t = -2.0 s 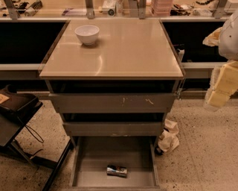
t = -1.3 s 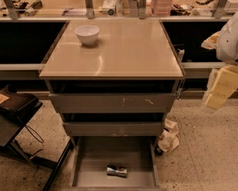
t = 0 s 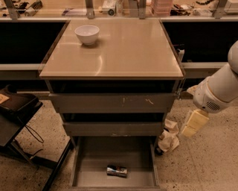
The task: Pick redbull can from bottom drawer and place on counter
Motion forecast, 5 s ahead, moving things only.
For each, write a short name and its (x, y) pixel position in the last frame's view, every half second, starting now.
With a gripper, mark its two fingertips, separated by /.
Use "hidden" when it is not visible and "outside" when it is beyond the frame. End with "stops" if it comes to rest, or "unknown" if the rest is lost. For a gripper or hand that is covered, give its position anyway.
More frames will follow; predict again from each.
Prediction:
robot gripper: (183, 137)/(188, 91) (155, 156)/(163, 112) (130, 176)/(136, 136) (118, 184)/(125, 147) (118, 180)/(125, 146) (115, 170)/(126, 138) (114, 168)/(126, 136) (113, 172)/(125, 143) (111, 179)/(123, 153) (110, 178)/(123, 153) (108, 175)/(123, 152)

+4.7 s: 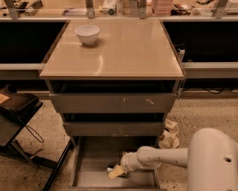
silver and blue Red Bull can: (117, 171) (117, 171) (117, 171) (117, 171) (117, 171) (117, 171) (118, 171) (119, 172) (119, 172) (120, 172) (125, 173)
robot gripper: (109, 177)/(123, 153) (108, 175)/(124, 152) (107, 172)/(124, 150) (107, 176)/(122, 155) (105, 179)/(120, 158) (105, 177)/(120, 159) (107, 173)/(120, 159) (109, 169)/(120, 159) (110, 168)/(119, 159) (110, 168)/(118, 161) (115, 168)/(123, 161)

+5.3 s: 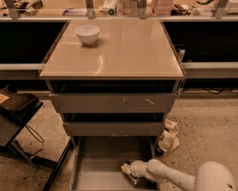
silver and blue Red Bull can: (131, 173) (131, 172) (136, 165) (142, 157) (143, 154) (148, 148) (158, 136) (159, 131) (162, 123) (177, 91) (182, 72)
robot gripper: (122, 168)/(129, 161) (121, 167)/(129, 160) (126, 158)/(134, 152) (131, 150)/(140, 144) (133, 146)/(141, 141) (136, 139)/(145, 134) (145, 126)/(155, 120) (146, 122)/(156, 116) (148, 115)/(158, 107) (158, 81)/(171, 72) (162, 62)/(176, 51)

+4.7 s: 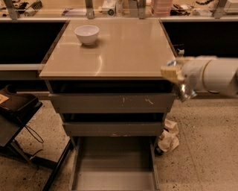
silver and blue Red Bull can: (181, 80) (183, 68) (184, 56) (185, 52) (182, 48) (172, 52) (156, 57) (144, 61) stops
robot gripper: (162, 70)/(176, 60) (162, 58)/(176, 46) (162, 46)/(176, 33) (165, 46)/(178, 35) (163, 44)/(174, 34) (154, 49)/(164, 39) (139, 55)/(148, 45) (128, 60)/(136, 50) (128, 60)/(136, 50) (126, 63)/(138, 47) (125, 65)/(141, 43)

